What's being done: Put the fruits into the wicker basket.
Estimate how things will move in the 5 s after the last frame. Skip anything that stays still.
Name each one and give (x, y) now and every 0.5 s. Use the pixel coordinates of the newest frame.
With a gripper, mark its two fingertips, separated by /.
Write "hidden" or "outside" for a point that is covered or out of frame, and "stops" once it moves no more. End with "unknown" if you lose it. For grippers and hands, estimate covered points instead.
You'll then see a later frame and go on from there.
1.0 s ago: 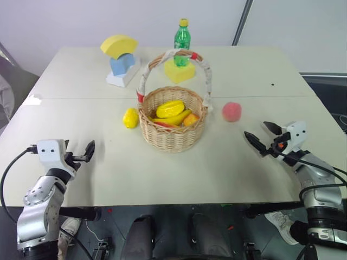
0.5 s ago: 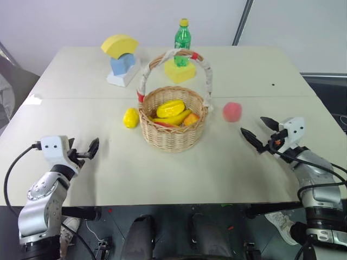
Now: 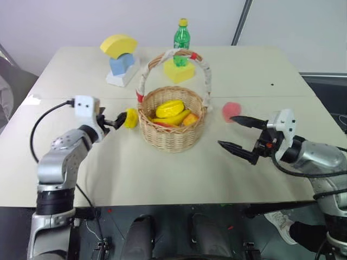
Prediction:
yellow lemon: (131, 118) (126, 117) (119, 115) (147, 101) (177, 112) (182, 113) (182, 113) (182, 113) (183, 112) (185, 110) (205, 104)
pink peach: (232, 112) (232, 112) (232, 112) (232, 112) (232, 112) (232, 112) (209, 108) (180, 103) (165, 116) (162, 111) (178, 100)
wicker basket: (173, 109) (173, 109) (173, 109) (173, 109) (173, 109) (173, 109) (173, 109) (173, 109) (175, 108) (178, 106) (201, 98)
yellow starfruit: (170, 108) (170, 108) (170, 108) (170, 108) (170, 108) (170, 108) (170, 108) (170, 108) (172, 107) (174, 106) (195, 98)
yellow banana: (171, 119) (171, 119) (171, 119) (171, 119) (171, 119) (171, 119) (171, 119) (171, 119) (172, 119) (174, 118) (193, 110)
orange fruit: (190, 120) (190, 120) (190, 120) (190, 120) (190, 120) (190, 120) (190, 120) (190, 120) (192, 120) (194, 118) (215, 113)
left gripper: (105, 107)/(126, 112) (110, 110)/(128, 114) (109, 113)/(124, 116) (136, 98)/(152, 107) (162, 99)/(179, 112) (152, 116)/(168, 134) (146, 117)/(162, 134) (139, 117)/(155, 134) (141, 116)/(158, 133) (145, 114)/(162, 132) (152, 112)/(168, 132)
right gripper: (217, 141)/(229, 118) (208, 145)/(219, 119) (203, 146)/(214, 119) (207, 139)/(219, 115) (221, 112)/(242, 100) (222, 109)/(240, 102) (198, 111)/(217, 99) (169, 110)/(189, 93) (173, 108)/(189, 93) (194, 99)/(205, 92) (233, 88)/(242, 87)

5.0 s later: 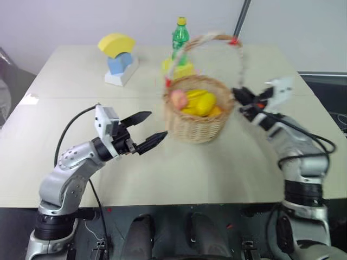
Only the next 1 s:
yellow lemon: (205, 104) (242, 103) (269, 102)
pink peach: (178, 100) (217, 94) (247, 89)
wicker basket: (201, 98) (239, 96) (268, 94)
yellow starfruit: (195, 98) (233, 98) (262, 97)
left gripper: (152, 112)/(168, 132) (142, 115)/(158, 130) (127, 122)/(145, 133)
right gripper: (233, 88)/(242, 87) (268, 101)/(284, 100) (288, 114)/(310, 112)

